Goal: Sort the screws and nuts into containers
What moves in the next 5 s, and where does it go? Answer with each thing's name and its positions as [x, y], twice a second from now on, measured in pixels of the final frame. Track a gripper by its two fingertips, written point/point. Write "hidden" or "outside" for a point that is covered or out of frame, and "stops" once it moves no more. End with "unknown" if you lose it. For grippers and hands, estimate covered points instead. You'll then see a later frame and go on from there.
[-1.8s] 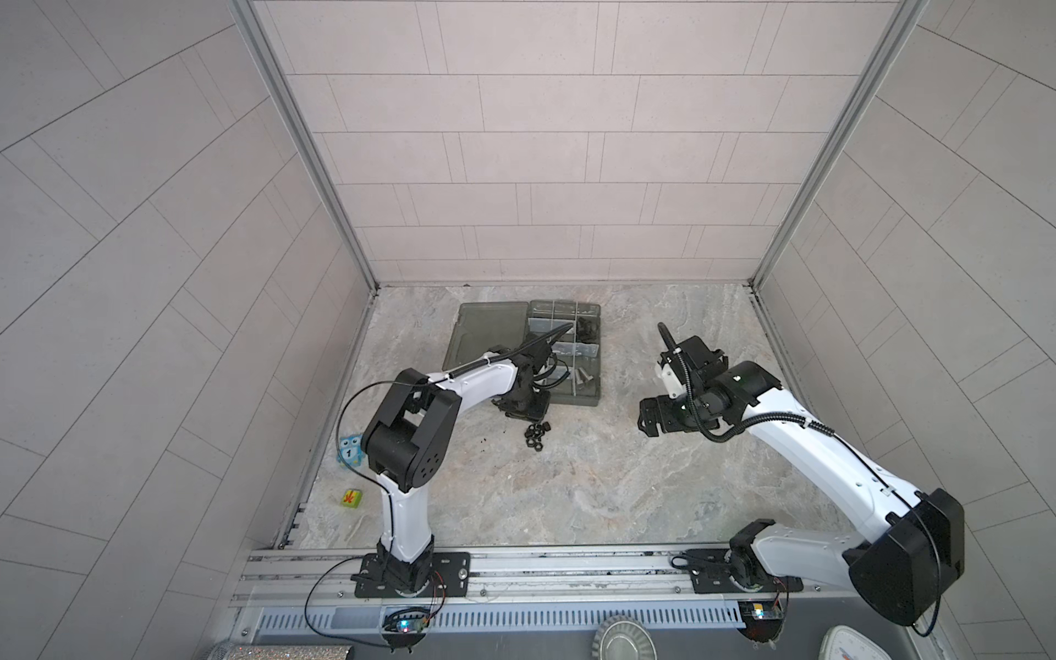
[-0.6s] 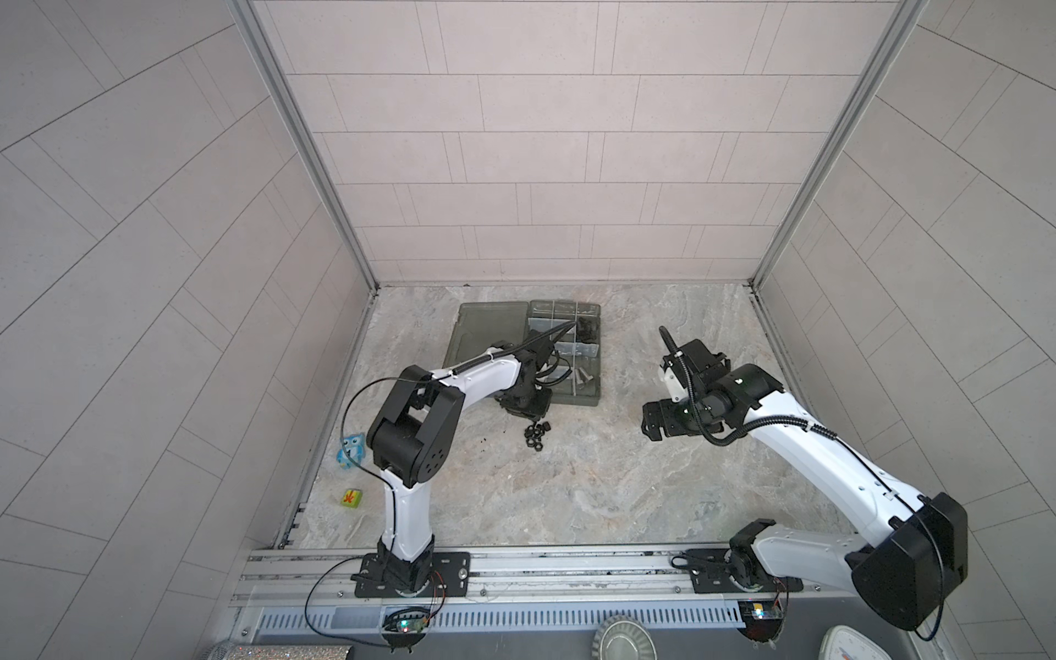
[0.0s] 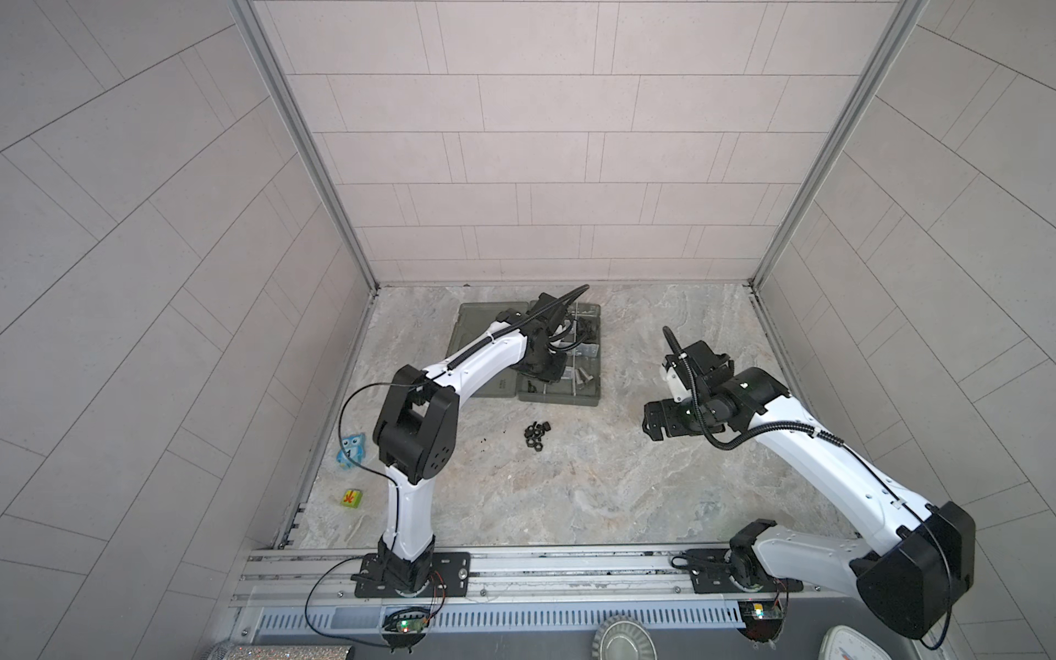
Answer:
left gripper: [548, 381]/[554, 381] [552, 383]/[560, 384] [542, 393]/[550, 395] [542, 412]/[550, 413] [543, 420]/[551, 421] [543, 425]/[551, 425] [543, 431]/[551, 429] [543, 429]/[550, 426] [551, 413]/[557, 410] [562, 389]/[569, 387] [562, 388]/[570, 385]

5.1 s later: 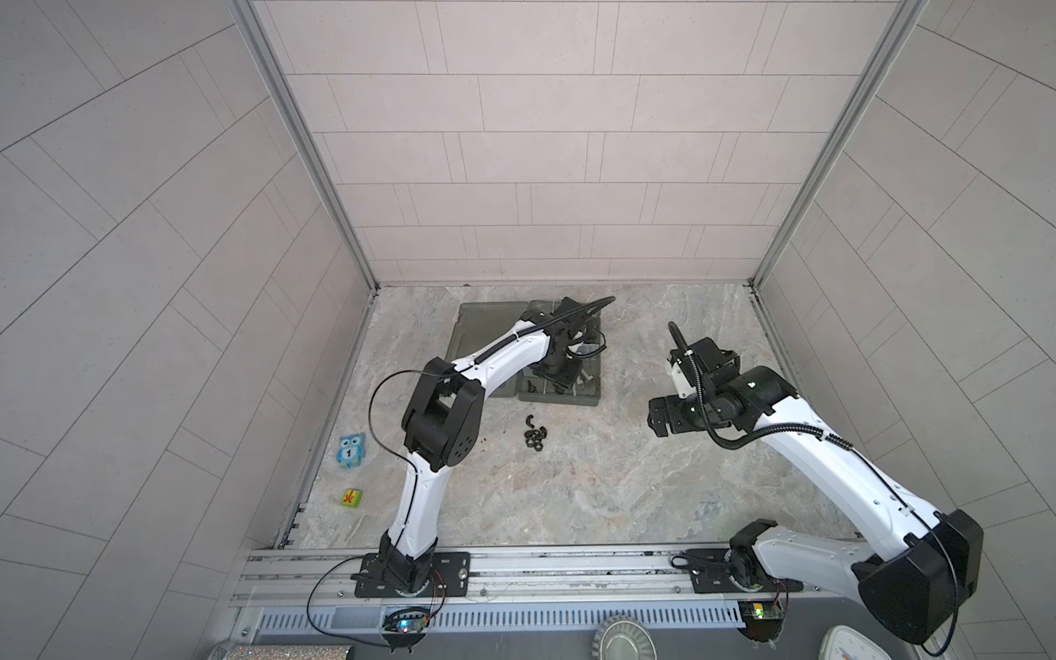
left gripper: [561, 389]/[569, 386] [544, 401]/[553, 398] [540, 424]/[549, 421] [540, 434]/[549, 429] [541, 437]/[549, 432] [544, 432]/[551, 427] stops

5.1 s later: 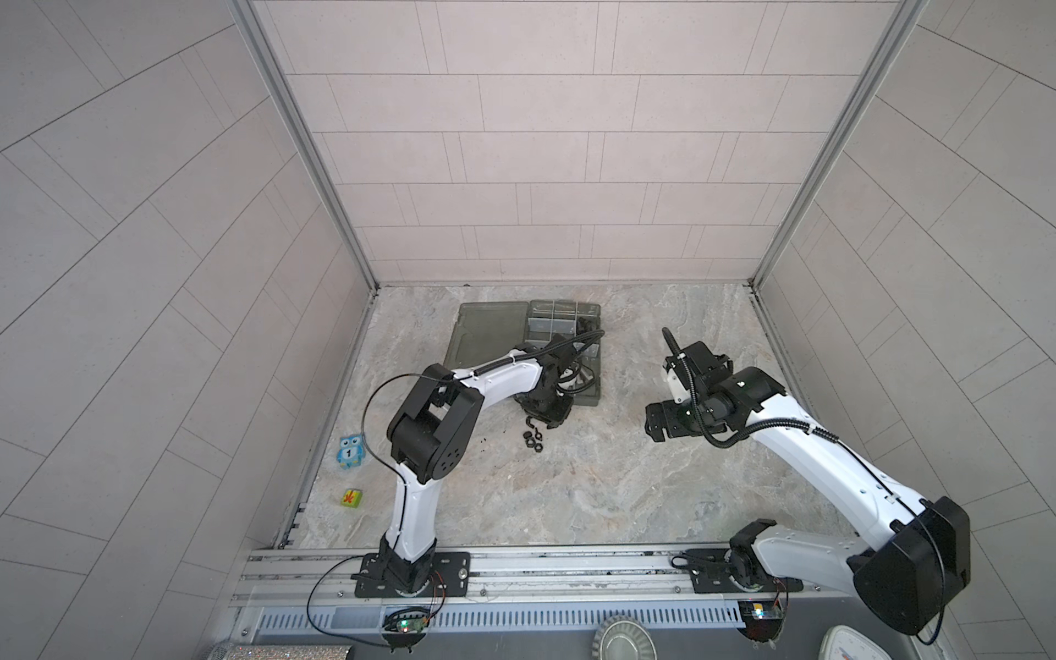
left gripper: [548, 426]/[554, 422] [549, 411]/[556, 408] [546, 385]/[553, 382] [533, 375]/[540, 372] [531, 380]/[538, 377] [527, 383]/[535, 379] [517, 401]/[526, 397] [520, 409]/[528, 406] [523, 418]/[531, 415] [525, 420]/[533, 417] [526, 406]/[534, 404]
right gripper: [645, 429]/[658, 441] [644, 429]/[657, 439] [639, 419]/[650, 428] [626, 403]/[636, 411] [620, 397]/[629, 404] [620, 396]/[629, 403] [627, 406]/[636, 413] [633, 413]/[643, 420] [639, 420]/[650, 428] stops

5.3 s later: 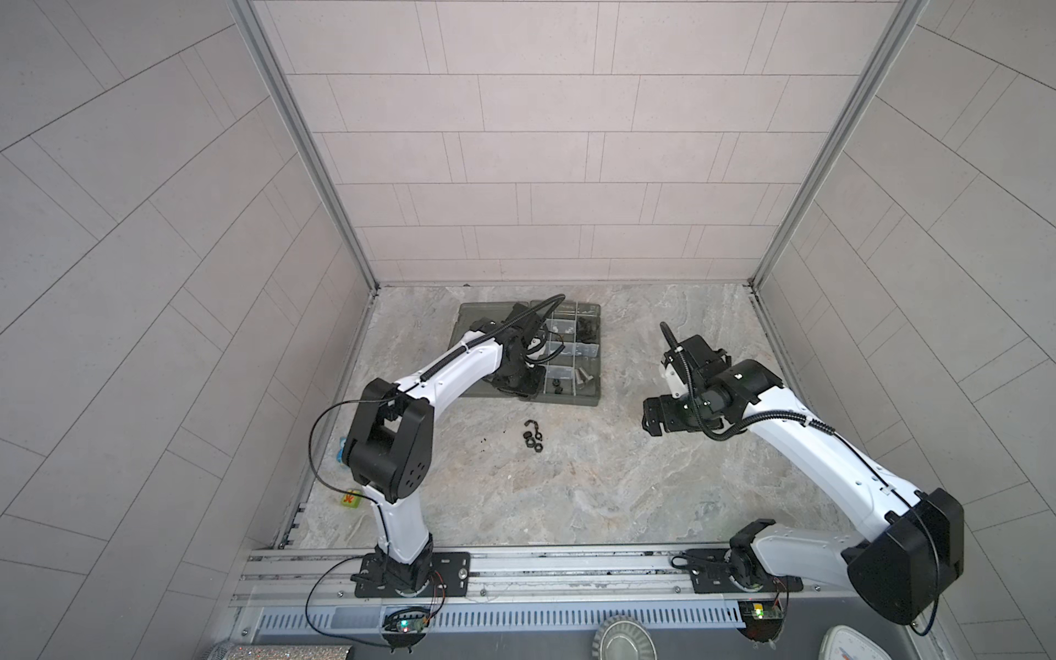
left gripper: [526, 398]/[535, 396] [524, 418]/[532, 416] [525, 426]/[533, 424] [527, 424]/[536, 421] [528, 422]/[537, 419] [529, 421]/[537, 419] [529, 413]/[539, 412] [526, 406]/[538, 406] [527, 412]/[540, 411] stops
right gripper: [642, 426]/[655, 436] [642, 426]/[655, 436] [643, 427]/[655, 436] [644, 427]/[656, 436] [644, 427]/[657, 436] [645, 427]/[657, 436] [646, 429]/[659, 438] [653, 434]/[666, 447] [661, 440]/[674, 455] stops

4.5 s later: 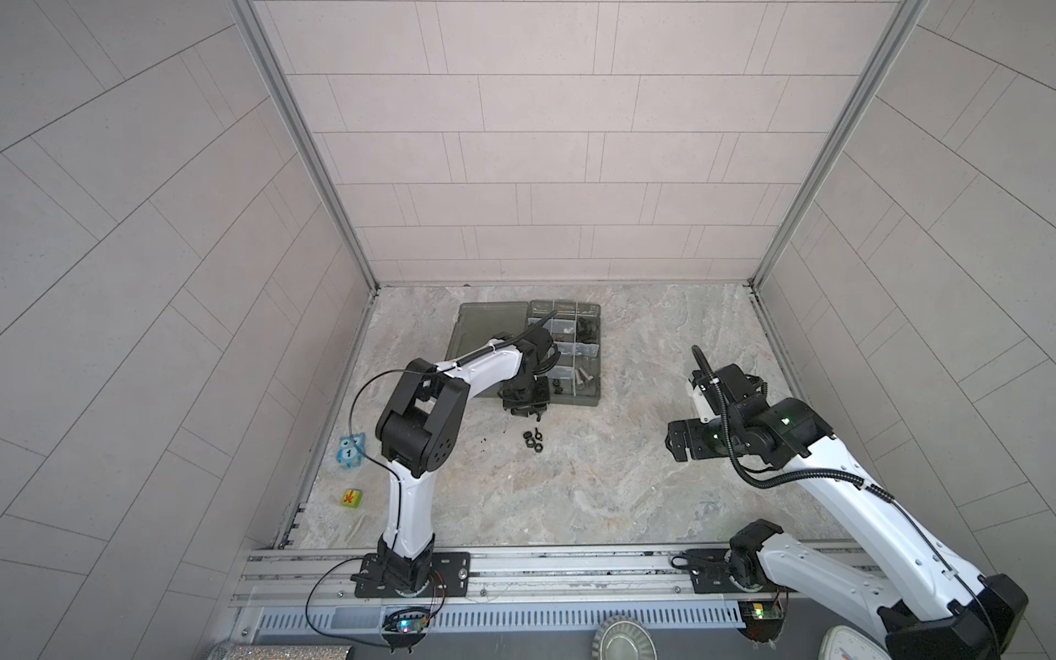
left gripper: [528, 414]/[541, 413] [531, 414]/[541, 414] [531, 415]/[540, 415] [531, 415]/[539, 415] [532, 410]/[538, 410] [532, 400]/[539, 400] [533, 390]/[539, 390] [530, 384]/[536, 384] [528, 380]/[535, 380] [526, 373]/[535, 373] [505, 416]/[515, 416]
right gripper: [667, 444]/[680, 460] [667, 444]/[680, 460] [667, 444]/[680, 460] [668, 444]/[681, 460] [665, 442]/[679, 459] [660, 439]/[674, 456] [655, 436]/[669, 453] [627, 406]/[645, 421] [607, 383]/[628, 396] [605, 383]/[625, 394] [609, 402]/[629, 413]

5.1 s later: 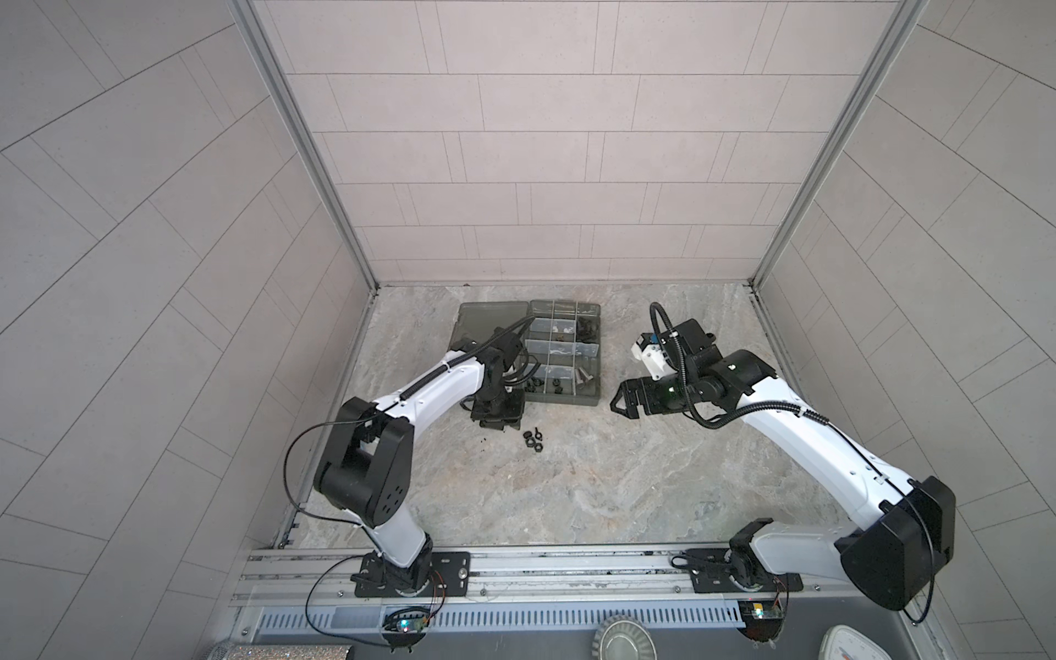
black bolt: [531, 442] [531, 442] [531, 442] [531, 440] [530, 432] [533, 409] hidden hidden hidden [558, 384] [558, 384]
left gripper: [500, 427]/[510, 427] [516, 432]/[526, 432] [524, 436]/[532, 435] [527, 438]/[535, 436] [527, 432]/[534, 430] [529, 410]/[536, 407] [541, 382]/[547, 378] [552, 389]/[559, 386] [547, 395]/[555, 392] [529, 422]/[537, 419] [525, 437]/[533, 434]
right gripper: [610, 406]/[630, 417] [619, 411]/[639, 424] [625, 412]/[644, 426] [628, 413]/[648, 429] [629, 415]/[648, 432] [629, 417]/[648, 433] [627, 417]/[645, 431] [628, 414]/[647, 428] [627, 411]/[645, 425] [620, 403]/[640, 415] [621, 404]/[641, 415]

